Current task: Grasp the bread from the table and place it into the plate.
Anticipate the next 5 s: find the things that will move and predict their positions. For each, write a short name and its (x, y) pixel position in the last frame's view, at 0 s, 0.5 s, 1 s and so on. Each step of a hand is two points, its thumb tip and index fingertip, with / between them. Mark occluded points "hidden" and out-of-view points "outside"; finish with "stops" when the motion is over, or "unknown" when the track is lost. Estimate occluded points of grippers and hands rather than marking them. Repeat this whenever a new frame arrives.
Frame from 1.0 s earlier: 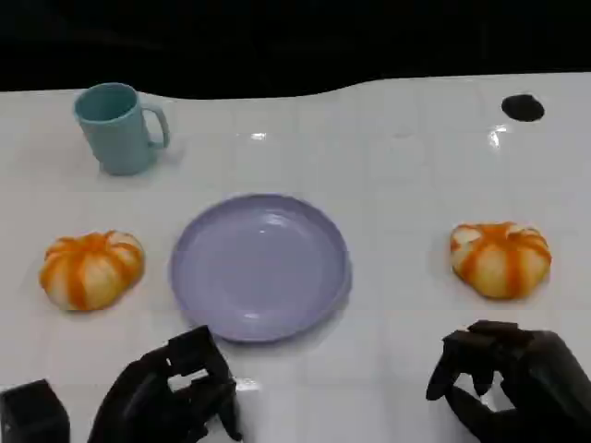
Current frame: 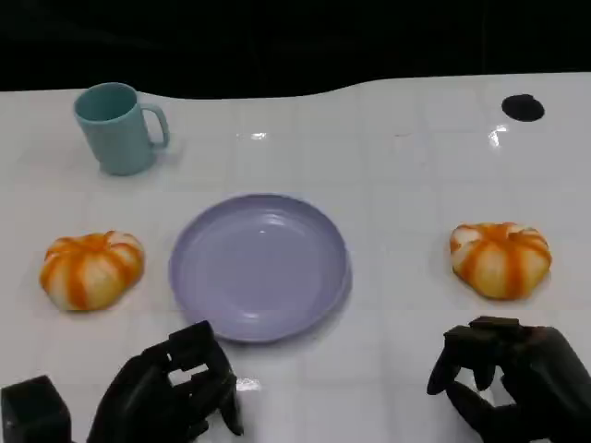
orange striped bread roll: (501, 260) (501, 260) (501, 260) (501, 260) (501, 260) (501, 260) (499, 255) (498, 259) (489, 247) (411, 244) (341, 242)
right robot hand: (450, 386)/(431, 392) (451, 356)/(427, 345) (468, 328)/(439, 284) (491, 320)/(460, 234) (496, 313)/(464, 222) (499, 308)/(470, 221) (499, 300)/(477, 220) (491, 295)/(474, 238) (480, 282)/(470, 230) (412, 282)/(394, 229) (350, 282)/(325, 229)

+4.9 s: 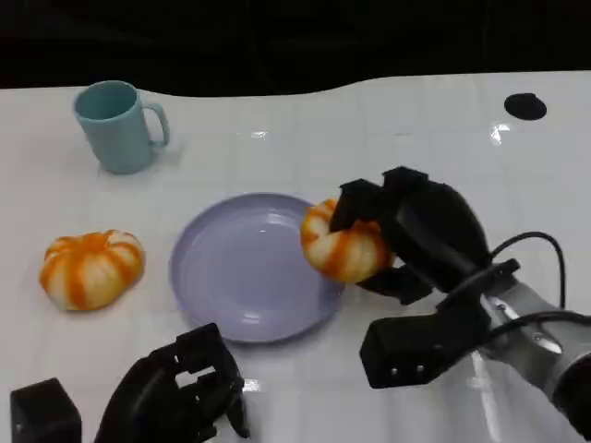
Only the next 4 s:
orange striped bread roll: (349, 242) (310, 243) (275, 247) (258, 267) (242, 286) (238, 290) stops
right robot hand: (357, 281)/(332, 229) (320, 284)/(293, 230) (291, 287)/(262, 229) (296, 290)/(263, 223) (302, 293)/(264, 216) (345, 305)/(309, 250) (396, 327)/(374, 308) (428, 353)/(413, 350) (448, 378)/(433, 377)

